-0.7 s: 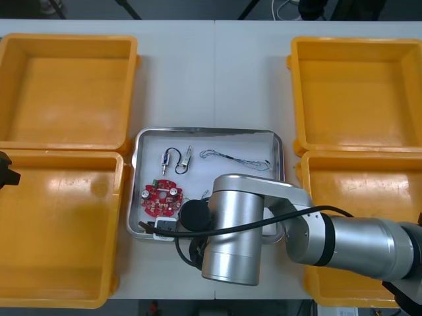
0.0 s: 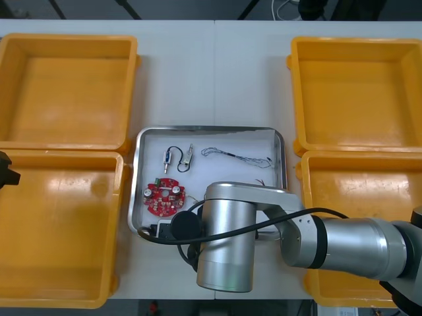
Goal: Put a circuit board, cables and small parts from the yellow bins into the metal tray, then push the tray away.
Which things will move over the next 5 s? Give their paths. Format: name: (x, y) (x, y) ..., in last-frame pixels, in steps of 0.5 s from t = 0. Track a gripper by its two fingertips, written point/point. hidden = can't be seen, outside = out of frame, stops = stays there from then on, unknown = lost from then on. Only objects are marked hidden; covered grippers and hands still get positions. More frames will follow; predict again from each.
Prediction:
metal tray: (208, 182) (209, 171) (211, 157) (213, 132) (209, 115) (208, 101) (208, 86) (208, 71) (209, 65) stops
red circuit board: (164, 197) (165, 187) (169, 172) (171, 145) (168, 129) (168, 114) (169, 100) (169, 86) (171, 78) stops
short black cable with metal plugs: (178, 159) (178, 150) (182, 136) (186, 113) (183, 99) (183, 85) (183, 71) (183, 57) (183, 49) stops
thin grey wire bundle: (237, 157) (236, 147) (238, 133) (241, 112) (237, 97) (235, 84) (234, 70) (233, 57) (233, 49) stops
curved multicoloured cable: (228, 199) (228, 188) (229, 173) (230, 148) (225, 132) (224, 118) (224, 103) (224, 89) (226, 80) stops
robot's right gripper: (207, 240)/(208, 232) (207, 235)/(207, 227) (212, 211)/(212, 205) (216, 183)/(216, 176) (211, 162)/(211, 156) (209, 142)/(209, 137) (207, 124)/(208, 119) (206, 114)/(207, 110) (209, 105)/(209, 101) (208, 113)/(209, 93) (214, 132)/(222, 111)

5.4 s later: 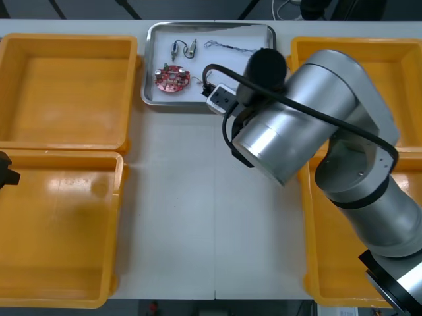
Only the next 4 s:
robot's right gripper: (244, 147)/(259, 127) (293, 137)/(313, 120) (345, 148)/(369, 138) (378, 177)/(405, 176) (389, 196)/(416, 196) (400, 197)/outside (400, 200)/outside stops

